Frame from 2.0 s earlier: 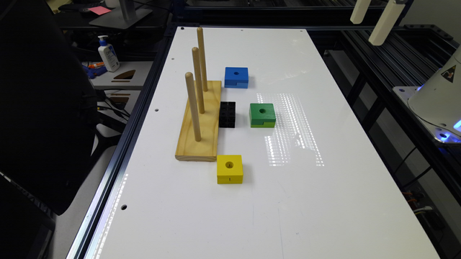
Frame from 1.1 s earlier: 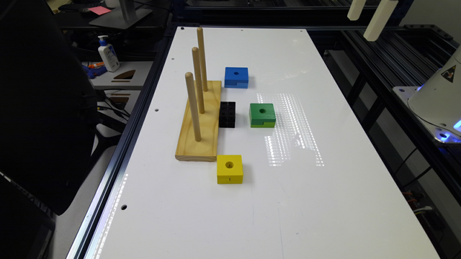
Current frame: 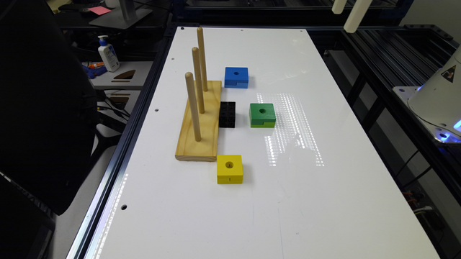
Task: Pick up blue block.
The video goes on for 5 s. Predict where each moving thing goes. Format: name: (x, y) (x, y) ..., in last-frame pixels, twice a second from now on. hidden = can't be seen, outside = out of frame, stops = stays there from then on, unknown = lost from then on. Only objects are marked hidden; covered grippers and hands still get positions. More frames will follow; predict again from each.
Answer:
gripper: (342, 27) (325, 21) (305, 18) (289, 15) (283, 11) (281, 8) (275, 5) (271, 15) (258, 27) (256, 39) (252, 42)

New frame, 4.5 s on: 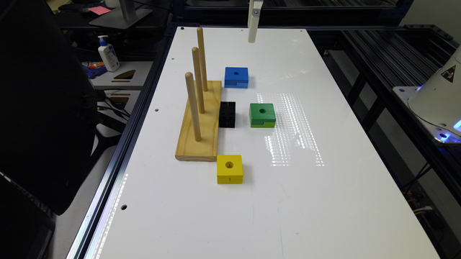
gripper: (256, 39) (252, 42) (250, 53) (249, 64) (248, 74) (243, 77) (243, 78) (243, 77) (244, 79) (243, 84) (240, 84)

